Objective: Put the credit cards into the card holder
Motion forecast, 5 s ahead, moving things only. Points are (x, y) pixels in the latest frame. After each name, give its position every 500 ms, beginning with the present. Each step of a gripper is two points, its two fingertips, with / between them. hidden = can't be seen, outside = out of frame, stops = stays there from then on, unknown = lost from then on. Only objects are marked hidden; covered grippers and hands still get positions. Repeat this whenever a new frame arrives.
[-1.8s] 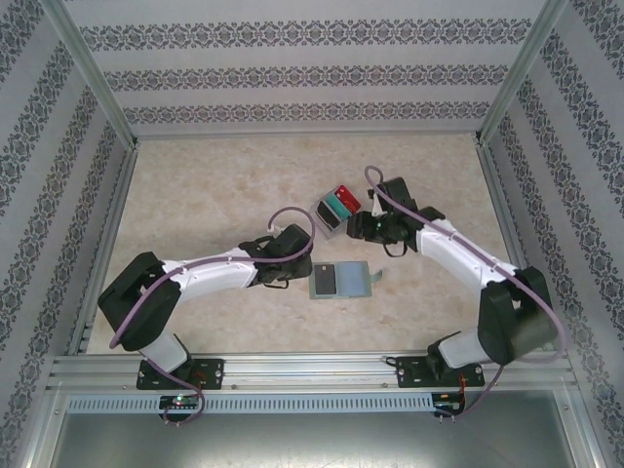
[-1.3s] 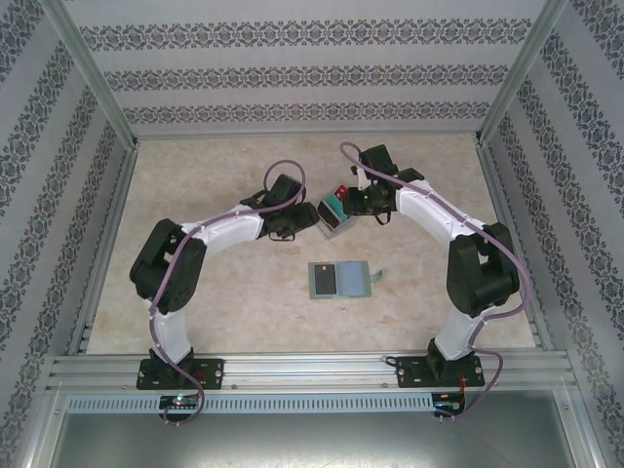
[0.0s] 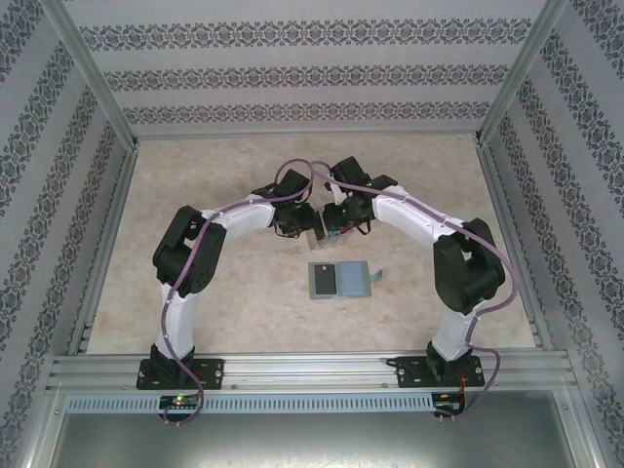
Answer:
robot's right gripper: (331, 223)/(340, 222) (333, 225)/(342, 222) (332, 223)/(341, 220) (334, 221)/(340, 219) (333, 221)/(338, 219) (320, 226)/(327, 225) stops

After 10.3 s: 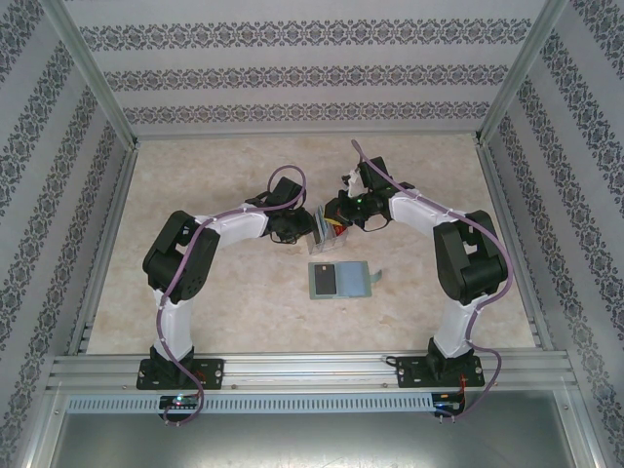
teal credit card with black stripe: (323, 223) (323, 223) (323, 223) (323, 223) (323, 223) (326, 221) (329, 220) (333, 219) (335, 217) (336, 217) (331, 221)
robot's right gripper: (323, 218)/(324, 219) (323, 218)/(324, 219) (322, 217)/(324, 219) (321, 217)/(323, 219) (321, 216)/(322, 216) (329, 214)/(329, 214) (349, 202)/(349, 202) (347, 212)/(347, 212) (330, 222)/(330, 222) (347, 214)/(347, 214) (331, 217)/(331, 217)

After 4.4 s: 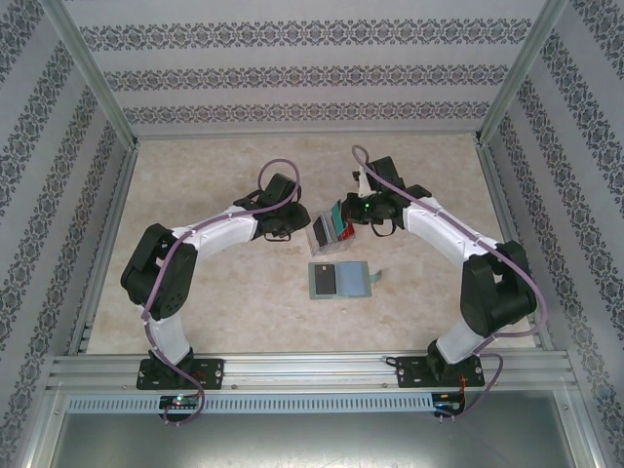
teal credit card with black stripe: (337, 216) (332, 220) (328, 224) (336, 227) (344, 229) (339, 233) (338, 226) (334, 249) (331, 268) (330, 278) (332, 278)
robot's left gripper: (297, 224)/(305, 220) (296, 226)/(305, 221) (301, 235)/(311, 230) (302, 235)/(312, 230) (301, 237)/(317, 227) (329, 233)/(339, 223) (335, 227)/(336, 227) (328, 238)/(329, 238) (327, 270)/(327, 270) (327, 276)/(328, 276) (332, 277)/(332, 277)
robot's right gripper: (344, 214)/(344, 214) (334, 217)/(334, 217) (334, 220)/(334, 220) (346, 219)/(346, 219) (354, 228)/(354, 228) (348, 231)/(348, 231) (351, 227)/(351, 227) (352, 243)/(358, 247) (354, 268)/(361, 272) (360, 273)/(369, 277) (363, 275)/(369, 278)

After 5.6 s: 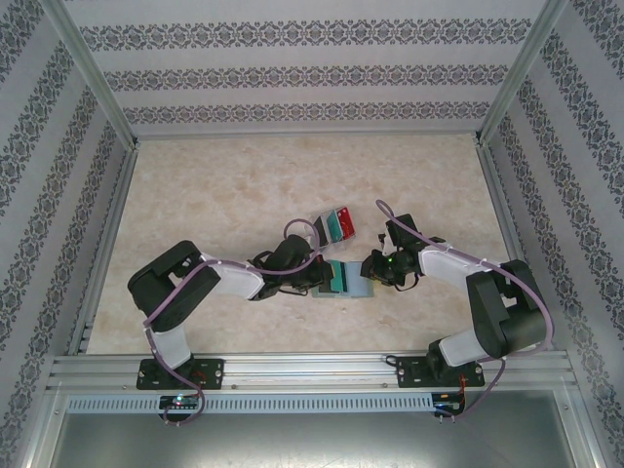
teal credit card with black stripe: (334, 276) (337, 275) (335, 277) (342, 277) (348, 278) stops
robot's left gripper: (333, 275)/(333, 274) (335, 275)/(335, 275) (335, 275)/(335, 275) (343, 275)/(343, 275) (346, 275)/(346, 275) (347, 276)/(349, 275) (346, 278)/(349, 277) (346, 278)/(352, 277) (341, 278)/(349, 276) (343, 280)/(350, 278) (327, 269)/(337, 267)

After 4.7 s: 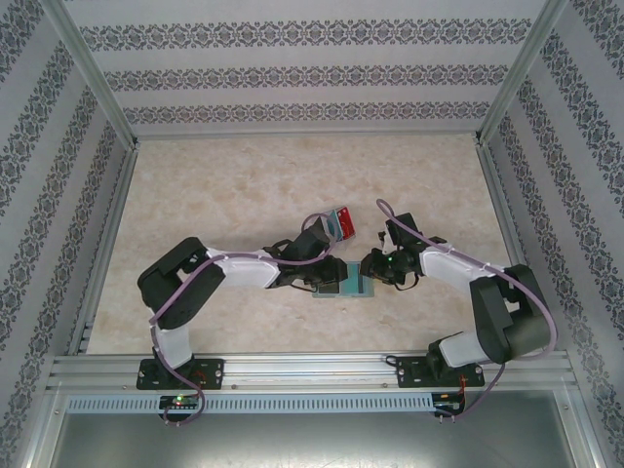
robot's left gripper: (338, 277)/(346, 275) (320, 267)/(331, 265) (304, 258)/(317, 254) (294, 246)/(308, 239) (297, 238)/(311, 230) (306, 234)/(315, 229) stops
robot's right gripper: (363, 273)/(370, 276) (361, 260)/(369, 263) (359, 240)/(369, 244) (358, 227)/(369, 230) (362, 220)/(372, 222) (351, 218)/(362, 219) (344, 219)/(358, 218) (345, 221)/(359, 219) (349, 217)/(359, 215) (341, 221)/(346, 221) (331, 221)/(340, 222)

